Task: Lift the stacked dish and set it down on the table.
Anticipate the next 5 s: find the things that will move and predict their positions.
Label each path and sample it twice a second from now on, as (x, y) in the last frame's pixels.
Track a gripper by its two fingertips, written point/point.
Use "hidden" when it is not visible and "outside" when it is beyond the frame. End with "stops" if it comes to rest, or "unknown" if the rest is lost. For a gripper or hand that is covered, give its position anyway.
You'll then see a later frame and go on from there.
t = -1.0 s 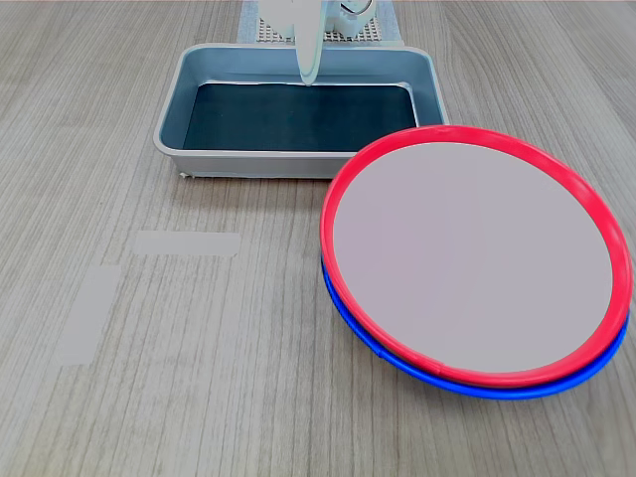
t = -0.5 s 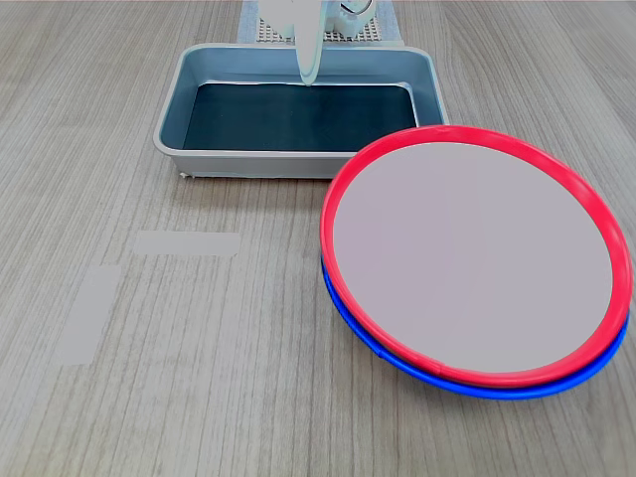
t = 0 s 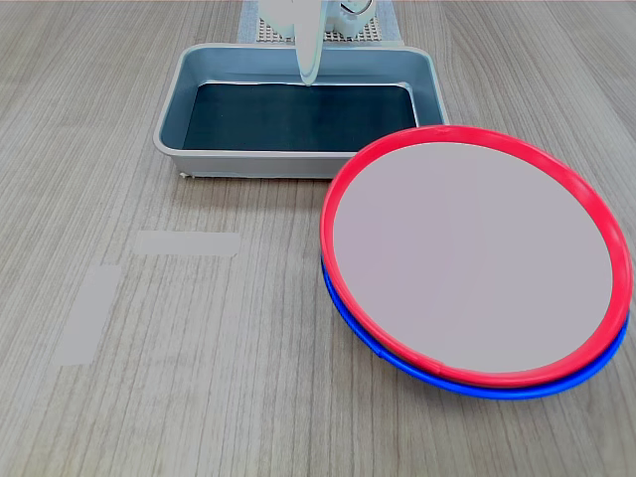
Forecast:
red-rimmed white dish: (475, 257) (475, 257) (475, 257) (475, 257) (478, 257) (458, 255) (331, 244) (204, 233) (156, 252) (150, 266) (152, 262)
white robot gripper: (309, 83)/(306, 76) (315, 84)/(313, 77) (358, 105)/(379, 102) (392, 131)/(430, 133) (393, 168)/(426, 172) (377, 171)/(404, 174) (294, 159)/(306, 164) (212, 147)/(209, 155) (183, 168)/(173, 177) (178, 187)/(167, 197) (202, 142)/(191, 158)

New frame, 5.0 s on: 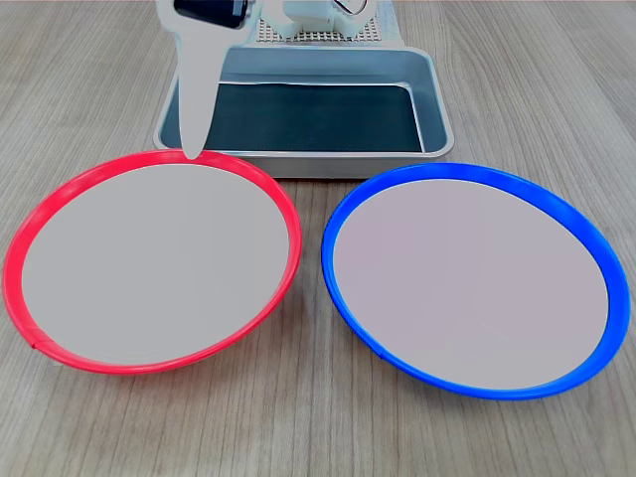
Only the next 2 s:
white robot gripper: (202, 142)/(191, 158) (277, 58)/(269, 55) (299, 70)/(295, 62) (303, 83)/(300, 76) (302, 82)/(299, 76)

